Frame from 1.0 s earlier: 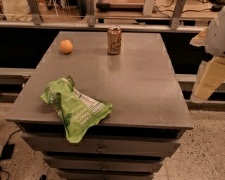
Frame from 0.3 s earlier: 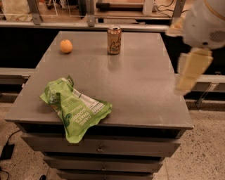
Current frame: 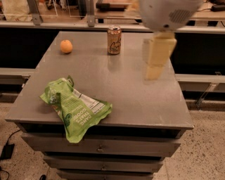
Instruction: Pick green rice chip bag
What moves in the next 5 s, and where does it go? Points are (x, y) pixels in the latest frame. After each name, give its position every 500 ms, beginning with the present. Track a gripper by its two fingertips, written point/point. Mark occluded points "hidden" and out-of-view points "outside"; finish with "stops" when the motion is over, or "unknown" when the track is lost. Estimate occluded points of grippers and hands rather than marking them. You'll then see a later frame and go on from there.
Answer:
robot gripper: (150, 82)/(124, 15) (127, 82)/(91, 4) (127, 82)/(92, 4) (121, 73)/(79, 8) (112, 67)/(62, 20) (108, 65)/(54, 31) (109, 67)/(54, 44) (113, 73)/(54, 58) (121, 73)/(64, 58) (112, 76)/(55, 73) (103, 80)/(46, 89)

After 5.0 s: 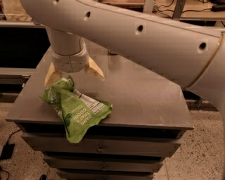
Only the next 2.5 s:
robot gripper: (103, 80)/(46, 89) (98, 82)/(41, 99) (98, 84)/(41, 105) (95, 91)/(51, 106) (87, 96)/(56, 109) (84, 96)/(62, 106)

